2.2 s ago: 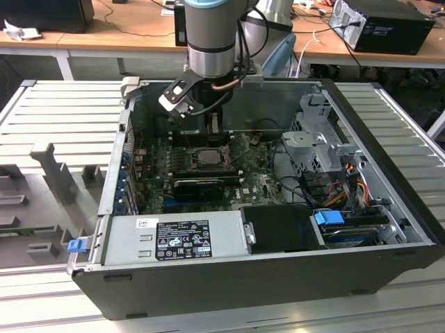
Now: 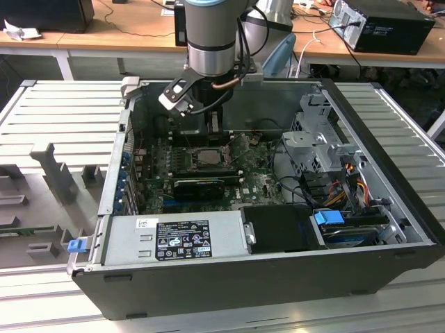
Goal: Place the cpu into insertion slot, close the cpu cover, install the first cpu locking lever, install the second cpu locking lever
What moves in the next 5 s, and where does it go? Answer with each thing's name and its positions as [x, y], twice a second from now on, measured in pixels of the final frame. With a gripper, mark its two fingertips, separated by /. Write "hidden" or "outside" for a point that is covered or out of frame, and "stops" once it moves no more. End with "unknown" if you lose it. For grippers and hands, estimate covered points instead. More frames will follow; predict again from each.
gripper: [213, 146]/[213, 146] [213, 144]/[213, 144] [214, 143]/[213, 143] [214, 143]/[214, 143] [214, 142]/[214, 142] [217, 142]/[217, 142] [218, 139]/[218, 139] [224, 138]/[224, 137] [234, 137]/[234, 137] [244, 137]/[244, 137] [252, 137]/[252, 137]

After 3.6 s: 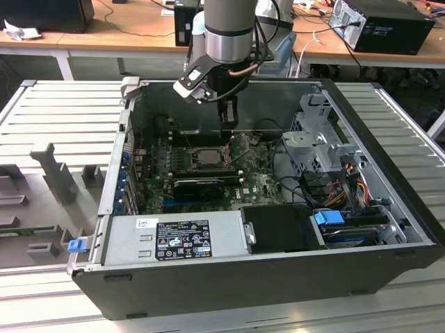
gripper: [226, 138]/[226, 137] [237, 137]/[237, 137] [245, 137]/[245, 137] [255, 137]/[255, 137] [258, 142]/[258, 141] [256, 143]/[256, 143] [254, 143]/[254, 143] [251, 143]/[251, 143] [248, 143]/[248, 143] [246, 143]/[246, 143] [244, 143]/[243, 143]

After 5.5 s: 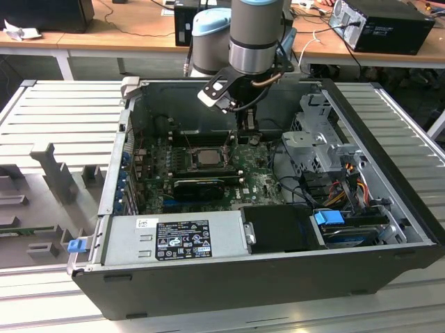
metal cpu socket cover: [232, 145] [231, 145] [230, 145] [229, 145] [228, 145] [227, 145] [226, 145] [218, 150] [210, 155] stops
gripper: [242, 144]/[242, 143] [241, 144]/[241, 143] [240, 144]/[240, 143] [240, 144]/[240, 143] [238, 144]/[238, 143] [237, 144]/[237, 144] [235, 144]/[235, 144] [234, 144]/[233, 144] [230, 144]/[230, 144] [227, 144]/[227, 144] [226, 146]/[226, 145]

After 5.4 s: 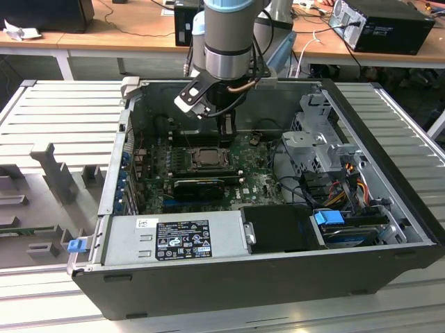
gripper: [224, 147]/[224, 147] [217, 149]/[217, 148] [213, 151]/[213, 151] [211, 151]/[211, 151] [208, 151]/[208, 151] [206, 151]/[206, 151] stops

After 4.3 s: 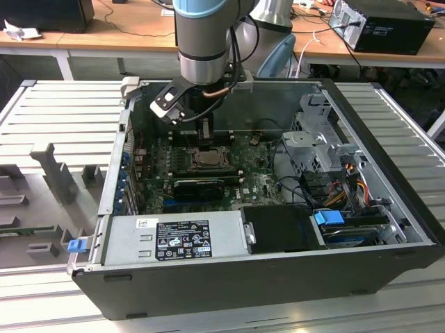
gripper: [204, 151]/[204, 150] [204, 150]/[204, 150] [204, 149]/[204, 149] [204, 147]/[204, 147] [205, 142]/[204, 142] [205, 137]/[205, 136] [205, 132]/[205, 132] [205, 129]/[205, 129] [205, 124]/[205, 124] stops

